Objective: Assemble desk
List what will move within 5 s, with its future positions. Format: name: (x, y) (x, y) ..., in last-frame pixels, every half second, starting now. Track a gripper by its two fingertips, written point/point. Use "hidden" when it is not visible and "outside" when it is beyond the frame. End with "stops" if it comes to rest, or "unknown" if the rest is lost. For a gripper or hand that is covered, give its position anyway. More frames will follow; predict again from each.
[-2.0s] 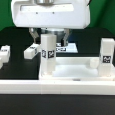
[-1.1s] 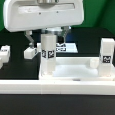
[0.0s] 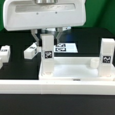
white table leg: (47, 54) (46, 55) (46, 55) (46, 55) (46, 55) (46, 55) (46, 55) (45, 55) (46, 56) (46, 56) (49, 57)
gripper: (41, 46)/(52, 45) (40, 46)/(50, 46) (40, 46)/(49, 47) (36, 45)/(56, 47) (35, 47)/(60, 46) (35, 48)/(57, 44) (40, 48)/(50, 45) (40, 48)/(50, 46) (39, 48)/(50, 48) (40, 48)/(50, 49) (37, 47)/(56, 49)

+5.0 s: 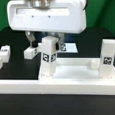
white table leg: (49, 57) (50, 57) (50, 57) (49, 57) (49, 58) (47, 58) (46, 58) (44, 58) (45, 58) (47, 58) (48, 58)
gripper: (37, 47)/(56, 49) (36, 49)/(61, 48) (36, 50)/(59, 47) (40, 50)/(53, 47) (42, 49)/(51, 47) (38, 49)/(49, 48) (38, 49)/(49, 48) (40, 48)/(50, 49) (45, 48)/(50, 50) (43, 47)/(55, 52) (39, 48)/(60, 51)

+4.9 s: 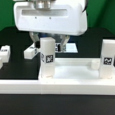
gripper: (39, 48)/(59, 51) (37, 49)/(61, 50) (35, 50)/(59, 48) (41, 50)/(53, 48) (42, 49)/(53, 49) (42, 49)/(52, 50) (44, 49)/(51, 51) (39, 48)/(57, 51) (36, 49)/(61, 50) (35, 51)/(58, 49) (36, 52)/(55, 48)

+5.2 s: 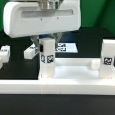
gripper: (39, 51)/(53, 49) (40, 51)/(51, 50) (41, 50)/(52, 50) (43, 50)/(52, 52) (43, 50)/(53, 52) (37, 50)/(59, 52) (36, 51)/(61, 50) (36, 52)/(59, 49) (42, 52)/(53, 50) (41, 51)/(52, 50) (42, 51)/(52, 51)

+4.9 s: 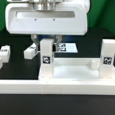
gripper: (42, 51)/(52, 51) (42, 50)/(52, 52) (40, 50)/(55, 52) (36, 50)/(59, 52) (35, 51)/(60, 51) (36, 52)/(58, 49) (39, 52)/(51, 49) (41, 52)/(50, 50) (40, 51)/(51, 51) (41, 51)/(52, 51) (41, 50)/(52, 51)

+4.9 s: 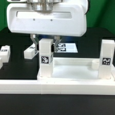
gripper: (41, 50)/(52, 51) (36, 46)/(58, 47) (45, 33)/(68, 34) (45, 34)/(68, 34) (50, 34)/(71, 35) (55, 34)/(71, 37) (61, 36)/(70, 40) (62, 41)/(69, 47) (63, 44)/(69, 50) (63, 52)/(69, 59) (62, 56)/(68, 64)

